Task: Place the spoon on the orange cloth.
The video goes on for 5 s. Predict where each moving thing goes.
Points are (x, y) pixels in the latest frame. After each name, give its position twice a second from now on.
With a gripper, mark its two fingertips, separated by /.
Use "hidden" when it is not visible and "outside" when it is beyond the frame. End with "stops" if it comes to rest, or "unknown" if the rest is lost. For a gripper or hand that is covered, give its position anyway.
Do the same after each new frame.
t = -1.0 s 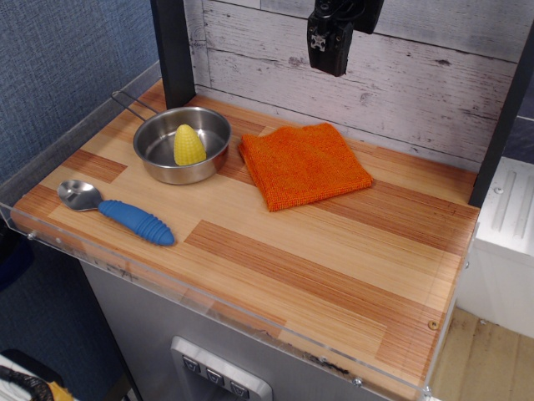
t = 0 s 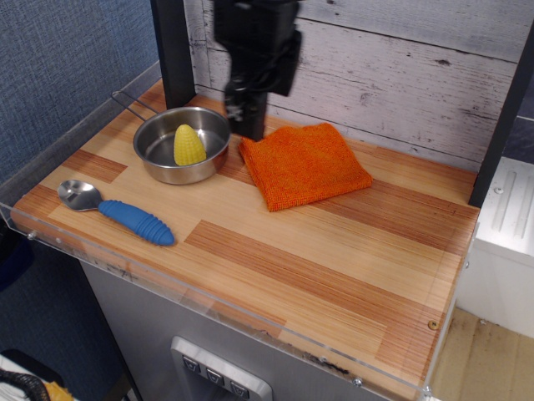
spoon with blue handle: (117, 212) (117, 212) (117, 212) (117, 212) (116, 210) (115, 208) (123, 190) (147, 146) (186, 97) (256, 83) (326, 114)
black robot gripper: (246, 139)/(257, 132) (210, 172)/(221, 161) (174, 206)/(185, 190) (145, 234)/(157, 214) (147, 236)/(158, 216) (148, 238)/(159, 218) (156, 222)/(168, 203) (179, 180)/(191, 162) (217, 137)/(229, 119) (284, 130)/(297, 112) (356, 162)/(370, 145)

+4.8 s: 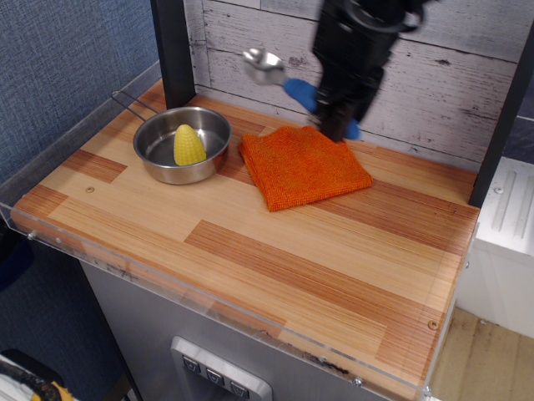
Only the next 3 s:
spoon with blue handle: (301, 92) (352, 140) (358, 154) (364, 167) (370, 181) stops
black robot gripper: (330, 140)/(344, 124) (382, 187)/(396, 169) (384, 202)/(398, 182) (386, 217)/(401, 196) (387, 231)/(403, 209) (385, 218)/(401, 198) (379, 165)/(391, 155)

